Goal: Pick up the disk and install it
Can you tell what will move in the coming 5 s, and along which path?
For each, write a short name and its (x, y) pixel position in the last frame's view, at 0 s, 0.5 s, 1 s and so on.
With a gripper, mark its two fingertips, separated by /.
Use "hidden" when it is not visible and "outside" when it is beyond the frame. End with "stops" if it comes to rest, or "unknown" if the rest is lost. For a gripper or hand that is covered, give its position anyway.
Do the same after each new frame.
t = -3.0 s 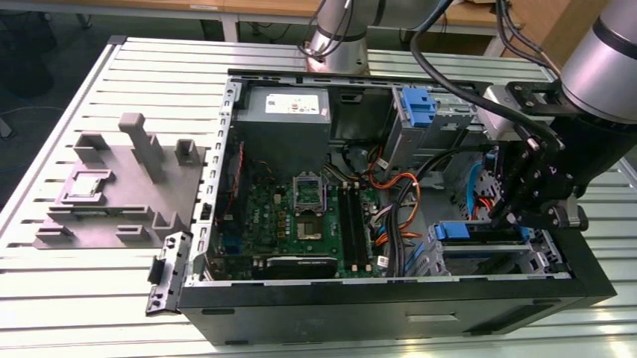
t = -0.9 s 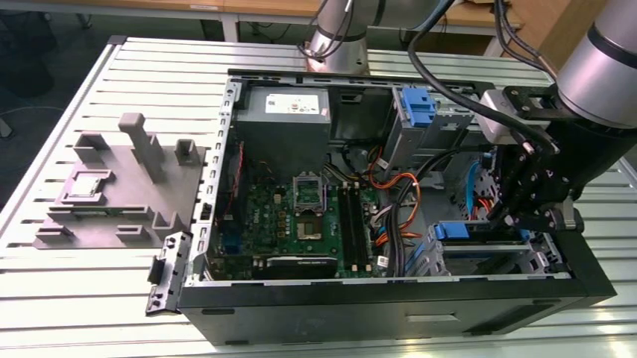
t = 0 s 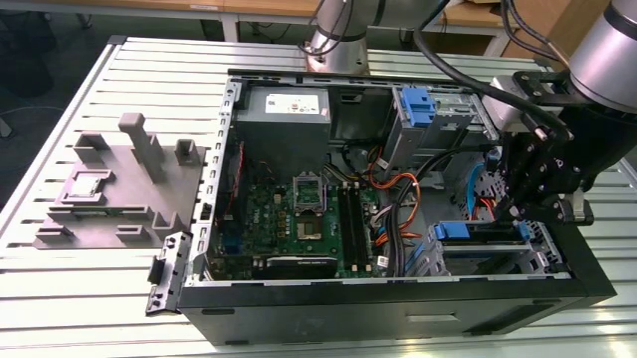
gripper: (503, 211)/(507, 221) (505, 216)/(505, 216) (505, 216)/(505, 216) (505, 216)/(505, 216) (505, 216)/(505, 216) (499, 216)/(499, 216) (498, 216)/(498, 216) (503, 211)/(503, 211) (508, 202)/(508, 203) (511, 194)/(511, 194) (508, 189)/(508, 189)

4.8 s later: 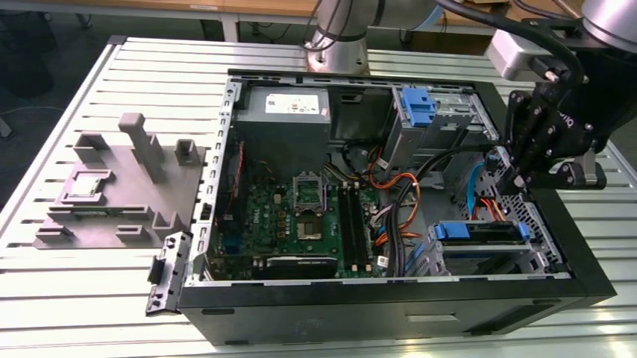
gripper: (509, 190)/(509, 190) (507, 189)/(507, 189) (505, 187)/(505, 187) (500, 176)/(501, 177) (499, 169)/(499, 169) (495, 161)/(495, 161) (492, 157)/(492, 158) (492, 155)/(492, 155) (491, 154)/(493, 158) (490, 153)/(494, 160) (488, 156)/(493, 164)

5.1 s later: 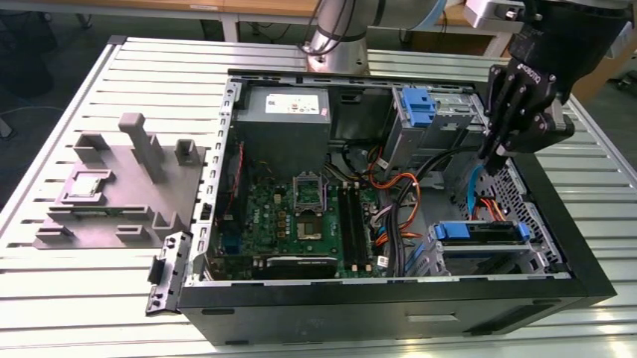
gripper: (488, 157)/(493, 165) (489, 162)/(493, 170) (490, 167)/(495, 174) (489, 171)/(494, 179) (489, 178)/(491, 181) (489, 180)/(491, 184) (490, 187)/(492, 190) (484, 188)/(486, 191) (483, 190)/(485, 193) (485, 197)/(487, 200) (488, 200)/(489, 204)

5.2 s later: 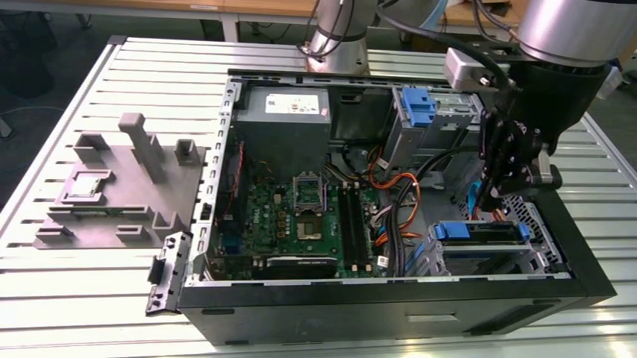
gripper: (488, 200)/(490, 204) (487, 201)/(489, 205) (486, 202)/(488, 206) (485, 201)/(487, 205) (485, 202)/(487, 206) (487, 207)/(488, 211) (488, 212)/(490, 216) stops

